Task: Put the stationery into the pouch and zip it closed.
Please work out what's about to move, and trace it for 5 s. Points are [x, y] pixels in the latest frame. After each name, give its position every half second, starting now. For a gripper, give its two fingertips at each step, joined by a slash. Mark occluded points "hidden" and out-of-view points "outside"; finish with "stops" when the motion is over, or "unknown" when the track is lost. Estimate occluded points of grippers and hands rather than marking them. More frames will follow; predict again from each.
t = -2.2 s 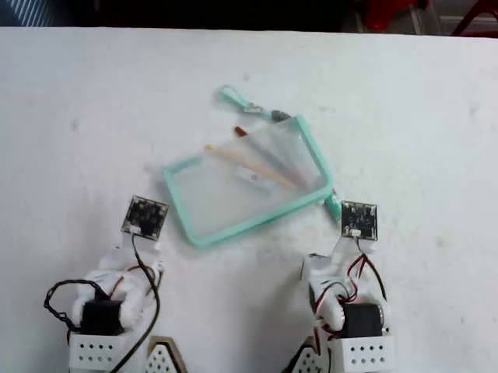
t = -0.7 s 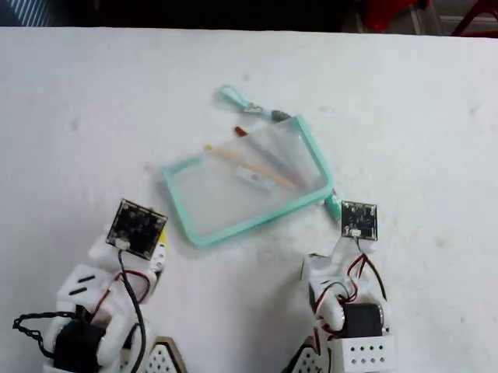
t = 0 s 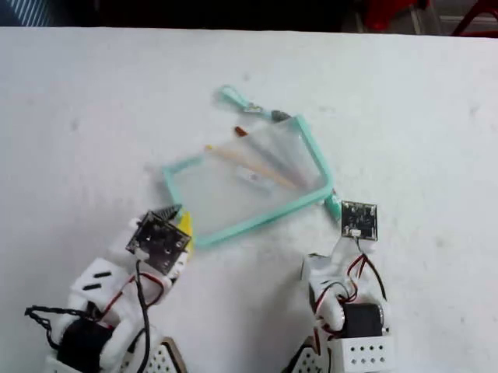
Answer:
left gripper: [181, 204]/[188, 211] [153, 194]/[159, 197] [143, 191]/[149, 194] [133, 188]/[140, 190] [129, 186]/[136, 188] [134, 186]/[141, 189] [125, 185]/[132, 187] [115, 185]/[123, 186] [116, 188]/[124, 189] [117, 191]/[126, 192] [122, 192]/[131, 193]
right gripper: [324, 244]/[331, 243] [314, 199]/[320, 199] [319, 199]/[325, 198] [324, 199]/[330, 198] [326, 200]/[332, 199] [323, 204]/[329, 202] [321, 206]/[328, 204] [322, 206]/[329, 204] [319, 207]/[326, 204] [311, 204]/[319, 201] [299, 199]/[308, 195]

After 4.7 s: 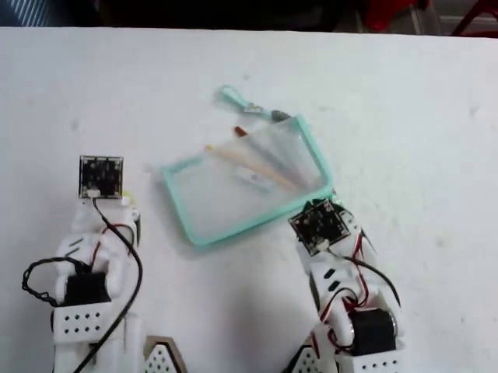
translucent pouch with mint trim: [247, 182] [247, 182] [247, 182] [244, 185] [236, 192] [228, 199] [216, 208] [203, 218] stops
left gripper: [117, 190]/[125, 191] [126, 193]/[135, 194] stops
right gripper: [308, 202]/[316, 199] [293, 197]/[303, 193] [302, 145]/[316, 140] [304, 117]/[321, 113] [298, 126]/[314, 122] [292, 135]/[307, 131] [276, 146]/[292, 141] [254, 155]/[270, 148] [258, 141]/[275, 137] [261, 132]/[275, 130] [263, 130]/[270, 129]

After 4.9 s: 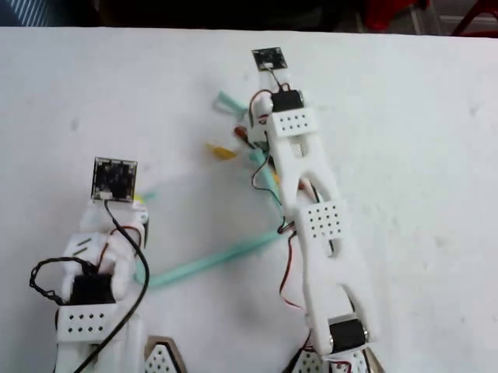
translucent pouch with mint trim: [203, 218] [203, 218] [213, 200] [219, 208] [229, 198] [245, 197] [257, 201] [265, 199] [250, 208] [229, 219] [205, 227]
left gripper: [126, 193]/[135, 194] [132, 191]/[141, 193] [138, 193]/[147, 195] [138, 193]/[147, 195] [135, 178]/[147, 181] [117, 173]/[144, 183] [121, 187]/[158, 206] [144, 205]/[185, 231] [152, 204]/[197, 233] [156, 198]/[205, 228] [162, 190]/[205, 225]
right gripper: [262, 132]/[269, 131] [264, 124]/[271, 122] [271, 92]/[279, 89] [278, 111]/[286, 108] [286, 93]/[294, 91] [277, 74]/[291, 70] [259, 76]/[276, 70] [240, 83]/[258, 76] [203, 97]/[221, 88] [162, 113]/[180, 102] [122, 125]/[142, 112]

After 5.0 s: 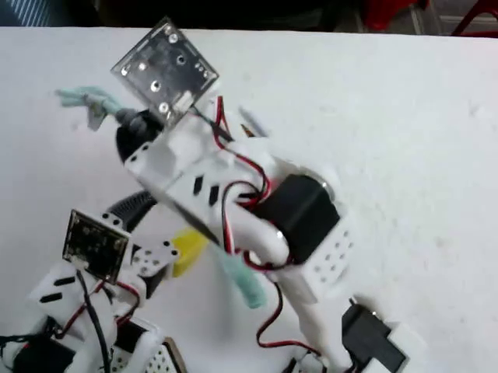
translucent pouch with mint trim: [205, 227] [192, 214] [171, 205] [152, 198] [148, 199] [147, 207] [151, 208] [165, 205] [181, 201] [197, 197] [197, 200]
left gripper: [162, 190]/[205, 225] [148, 178]/[189, 213] [132, 187]/[183, 206] [112, 194]/[172, 201] [76, 198]/[143, 201] [95, 187]/[157, 201] [127, 178]/[183, 208] [148, 176]/[195, 205] [166, 174]/[202, 198] [183, 173]/[210, 192] [185, 180]/[212, 196]
right gripper: [122, 125]/[142, 112] [118, 136]/[137, 120] [136, 132]/[156, 119] [151, 130]/[172, 118] [150, 131]/[171, 118] [135, 126]/[155, 114] [132, 126]/[152, 113] [140, 122]/[161, 110] [151, 118]/[173, 106] [161, 114]/[185, 102] [168, 121]/[188, 111]

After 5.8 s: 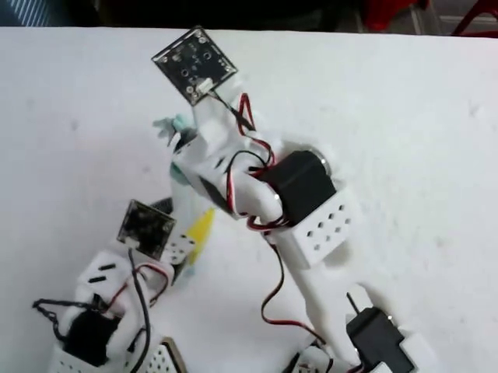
translucent pouch with mint trim: [189, 208] [179, 211] [182, 201] [184, 194] [184, 191] [195, 191] [195, 186] [190, 183] [174, 177] [167, 175] [177, 175]
left gripper: [181, 196]/[214, 207] [161, 191]/[190, 204] [157, 188]/[180, 191] [157, 187]/[179, 187] [158, 187]/[180, 187] [171, 202]/[191, 211] [170, 201]/[190, 207] [168, 194]/[188, 200] [145, 180]/[164, 176] [134, 176]/[161, 172] [143, 187]/[190, 186]
right gripper: [177, 138]/[188, 131] [160, 154]/[171, 145] [161, 123]/[174, 114] [176, 87]/[191, 79] [200, 71]/[214, 65] [207, 66]/[220, 61] [268, 45]/[281, 40] [245, 61]/[271, 52] [259, 82]/[302, 73] [283, 126]/[307, 117] [274, 139]/[294, 129]

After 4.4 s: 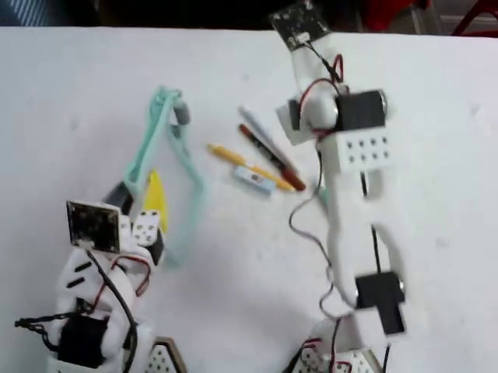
translucent pouch with mint trim: [165, 175] [177, 176] [176, 174] [176, 173] [175, 171] [178, 175] stops
pale blue pen: [269, 141] [269, 141] [270, 140] [270, 140] [271, 140] [276, 138] [277, 139] [280, 141] [282, 141] [284, 141] [295, 125]
left gripper: [132, 173]/[153, 169] [143, 187]/[191, 186] [144, 186]/[186, 185] [145, 186]/[181, 184] [146, 185]/[176, 183] [147, 185]/[187, 186] [145, 189]/[190, 192] [145, 189]/[191, 191] stops
right gripper: [286, 123]/[310, 114] [274, 138]/[294, 128] [272, 140]/[291, 131] [270, 142]/[288, 133] [268, 145]/[286, 135] [275, 143]/[286, 137] [277, 143]/[286, 138] [278, 143]/[287, 138] [279, 142]/[289, 137] [281, 141]/[290, 137] [291, 125]/[301, 121]

